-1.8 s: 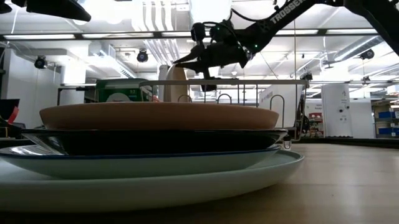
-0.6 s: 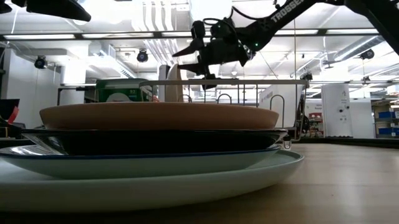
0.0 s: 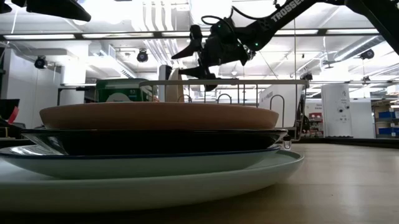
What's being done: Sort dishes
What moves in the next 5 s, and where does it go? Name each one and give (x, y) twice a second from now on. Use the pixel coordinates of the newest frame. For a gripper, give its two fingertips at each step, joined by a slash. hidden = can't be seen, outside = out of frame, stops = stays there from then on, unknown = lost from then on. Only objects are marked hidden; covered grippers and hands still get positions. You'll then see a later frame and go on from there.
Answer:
beige plate: (175, 101) (175, 103) (175, 105) (176, 106) stops
robot's left gripper: (90, 19)/(90, 19) (90, 19)/(90, 19) (90, 19)/(90, 19) (90, 19)/(90, 19) (90, 19)/(90, 19) (90, 19)/(90, 19) outside outside outside outside outside
robot's right gripper: (176, 69)/(172, 56) (176, 71)/(171, 54) (175, 73)/(169, 52) (176, 79)/(169, 60) (179, 82)/(171, 64) (203, 89)/(193, 76) (220, 60)/(219, 54) (229, 44)/(226, 47) (234, 41)/(232, 46) (238, 49)/(236, 56) (238, 34)/(233, 43)

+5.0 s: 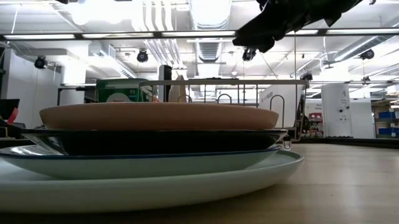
pink plate: (159, 118) (159, 118) (159, 118) (159, 118) (158, 117) (156, 117) (159, 116) (201, 113) (239, 27) (238, 13) (228, 22)
red floral plate with black underside: (156, 142) (156, 142) (156, 142) (156, 142) (154, 142) (152, 141) (150, 141) (179, 141) (183, 141) stops
blue-patterned white plate: (137, 161) (137, 161) (137, 161) (137, 161) (137, 161) (137, 161) (137, 161) (160, 161) (166, 161) stops
large pale green plate: (128, 180) (128, 180) (128, 180) (128, 180) (128, 180) (128, 180) (128, 180) (137, 180) stops
robot's left gripper: outside (143, 9)/(143, 9) (118, 65)/(118, 65) (76, 94)/(76, 94) (76, 99)/(76, 99) (77, 110)/(77, 110) (87, 99)/(87, 99) (89, 61)/(89, 61) outside outside outside
robot's right gripper: (238, 34)/(233, 43) (287, 50)/(271, 66) (255, 45)/(247, 63) (236, 99)/(235, 112) (226, 110)/(227, 119) (217, 124)/(219, 131) (210, 129)/(211, 132) (208, 115)/(208, 115) (212, 31)/(212, 31) outside outside

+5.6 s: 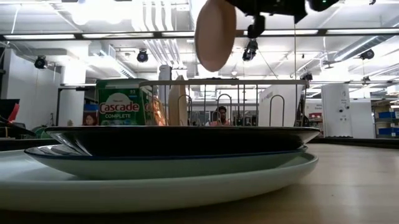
pink plate: (215, 33) (206, 51) (198, 68) (196, 74) (195, 76) (194, 83) (195, 93) (195, 103) (195, 104) (195, 106) (196, 108)
robot's right gripper: outside (208, 21)/(208, 21) (201, 33)/(201, 33) (199, 39)/(199, 39) (199, 39)/(199, 39) (195, 50)/(195, 50) (194, 58)/(194, 58) (192, 68)/(192, 68) (193, 70)/(191, 67) (195, 75)/(192, 69) (200, 63)/(197, 58)

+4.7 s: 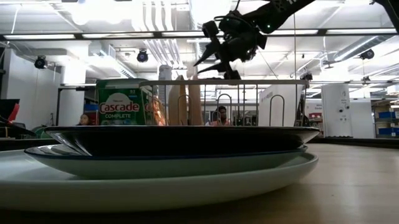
red floral plate with black underside: (183, 141) (183, 141) (183, 141) (183, 141) (183, 141) (183, 141) (183, 141) (183, 141) (186, 140) (194, 138) (214, 135)
robot's left gripper: outside outside outside (31, 10)/(31, 10) (32, 40)/(32, 40) (36, 79)/(36, 79) (54, 105)/(54, 105) (67, 123)/(67, 123) (70, 124)/(70, 124) (83, 126)/(83, 126) (93, 138)/(93, 138)
robot's right gripper: (197, 70)/(194, 64) (205, 47)/(202, 42) outside (250, 13)/(249, 15) (284, 57)/(284, 60) (294, 76)/(295, 79) (297, 105)/(297, 107) (273, 129)/(275, 132) (265, 124)/(270, 134) (253, 132)/(260, 145) (241, 134)/(242, 136)

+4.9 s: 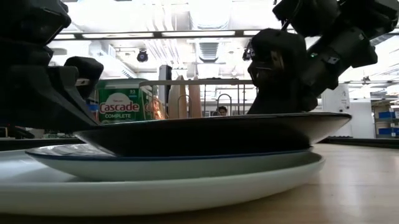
red floral plate with black underside: (213, 135) (218, 137) (230, 114) (235, 74) (240, 33) (244, 2) (243, 15) (233, 50) (223, 55) (223, 60) (221, 67)
blue-patterned white plate: (169, 162) (186, 163) (205, 164) stops
large pale green plate: (143, 181) (152, 183) (171, 186) stops
robot's left gripper: (94, 132)/(94, 132) (100, 131)/(100, 131) (100, 95)/(100, 95) (101, 21)/(101, 21) outside outside outside outside outside outside outside
robot's right gripper: (241, 133)/(245, 139) (239, 125)/(239, 125) (235, 72)/(235, 72) (236, 12)/(236, 12) outside outside outside (231, 16)/(231, 16) (225, 21)/(225, 21) (229, 22)/(229, 22) (229, 28)/(229, 28)

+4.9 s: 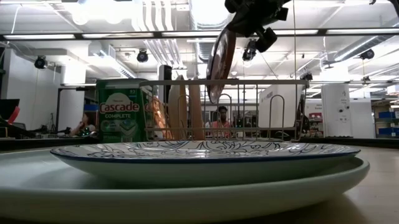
red floral plate with black underside: (221, 65) (222, 72) (222, 76) (221, 87) (221, 89) (216, 101) (214, 106) stops
robot's left gripper: outside outside outside outside outside outside outside outside outside (98, 46)/(98, 46) (78, 100)/(78, 100)
robot's right gripper: (229, 25)/(229, 25) (230, 31)/(230, 31) (229, 36)/(229, 36) (227, 49)/(227, 49) (227, 52)/(227, 52) (226, 51)/(224, 49) (226, 51)/(224, 49) (224, 17)/(223, 16) (241, 7)/(241, 8) (273, 56)/(273, 56) (311, 82)/(311, 82)

